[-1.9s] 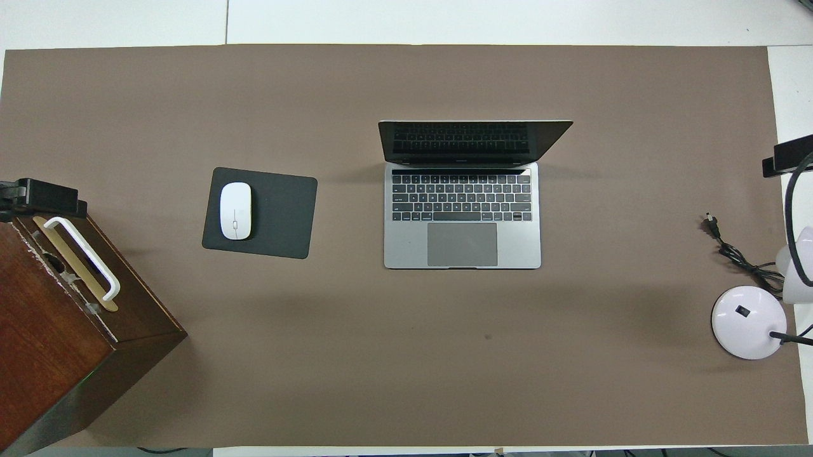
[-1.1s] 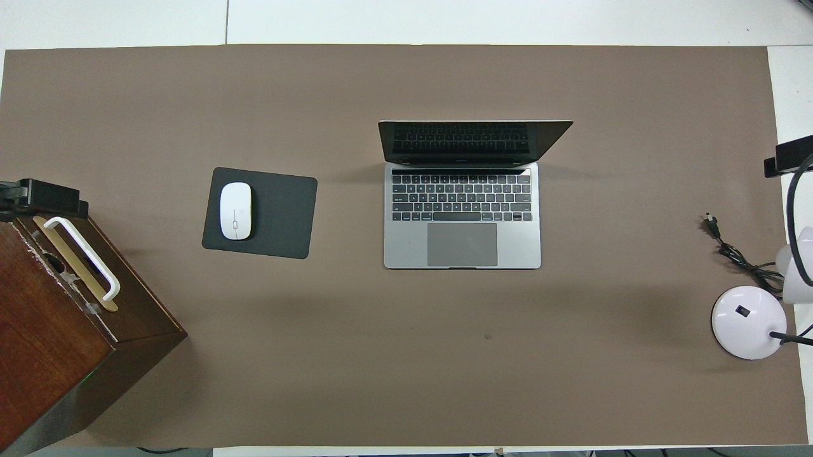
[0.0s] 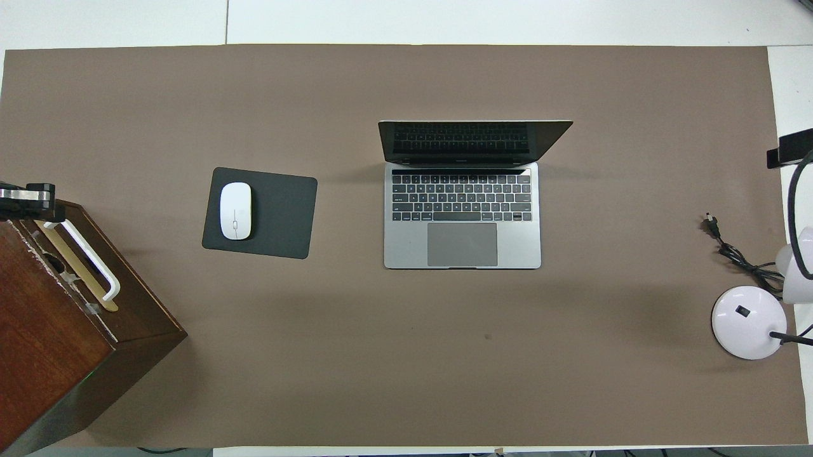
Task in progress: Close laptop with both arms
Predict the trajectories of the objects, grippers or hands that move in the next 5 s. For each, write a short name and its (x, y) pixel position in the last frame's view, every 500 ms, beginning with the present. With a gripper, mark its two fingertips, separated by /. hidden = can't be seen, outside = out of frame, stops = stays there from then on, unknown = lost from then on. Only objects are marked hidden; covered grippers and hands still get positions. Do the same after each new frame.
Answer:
silver laptop: (466, 193) (466, 193) (466, 193) (466, 193) (466, 193) (466, 193) (466, 193) (466, 193) (466, 194) (466, 201) (466, 213)
robot's left gripper: (55, 211)/(55, 211) (95, 199)/(94, 200) (213, 205)/(212, 205) (296, 218)/(296, 217) (360, 222)/(359, 222) (383, 229)/(382, 229) (388, 235)/(388, 235) (397, 241)/(396, 241) stops
robot's right gripper: outside/(776, 157) (802, 136)/(784, 137) (747, 81)/(746, 81) (653, 52)/(652, 52) (584, 58)/(583, 58) (529, 68)/(529, 68) (509, 82)/(509, 82) (508, 90)/(507, 90) (500, 105)/(499, 105) (487, 140)/(487, 140) (483, 175)/(483, 175)

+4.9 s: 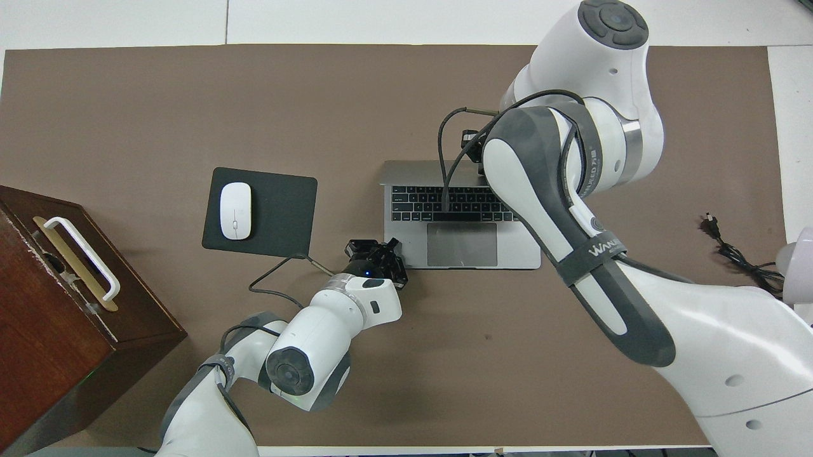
robot's left gripper: (393, 240)/(393, 240) (393, 240)/(393, 240) (393, 240)/(393, 240) (393, 240)/(393, 240) (393, 240)/(393, 240) (393, 240)/(393, 240) (393, 240)/(393, 240) (393, 240)/(393, 240) (387, 236)/(387, 236) (380, 249)/(380, 249) (362, 263)/(361, 263)
robot's right gripper: (483, 168)/(482, 168) (480, 196)/(480, 196) (478, 206)/(478, 205) (478, 209)/(478, 209) (479, 210)/(478, 210) (479, 211)/(479, 211) (491, 207)/(490, 207) (571, 172)/(571, 172) (724, 145)/(724, 145) (793, 133)/(763, 137) (797, 151)/(725, 152)

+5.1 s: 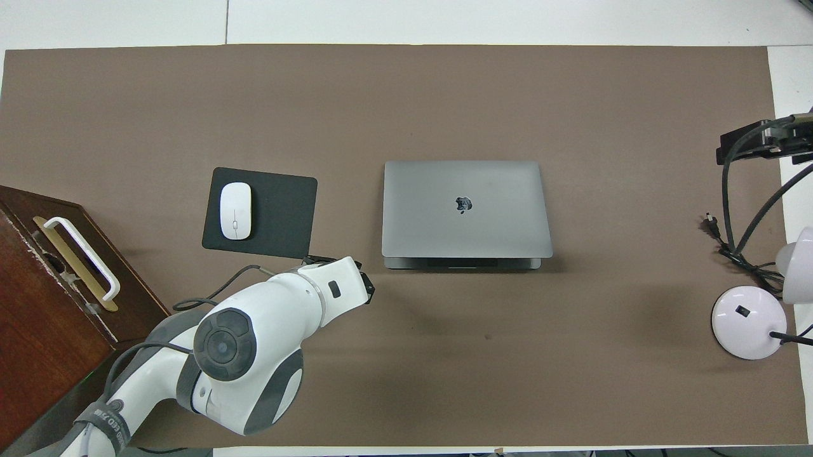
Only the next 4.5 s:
robot's left gripper: (356, 265)/(356, 264) (312, 257)/(311, 257) (232, 242)/(231, 241) (123, 229)/(122, 228) (72, 223)/(16, 217) (53, 189)/outside (78, 176)/(8, 176) (82, 183)/(13, 185) (87, 193)/(19, 196) (87, 194)/(19, 197)
robot's right gripper: (794, 154)/(723, 155) (790, 165)/(721, 165) (787, 173)/(718, 173) stops

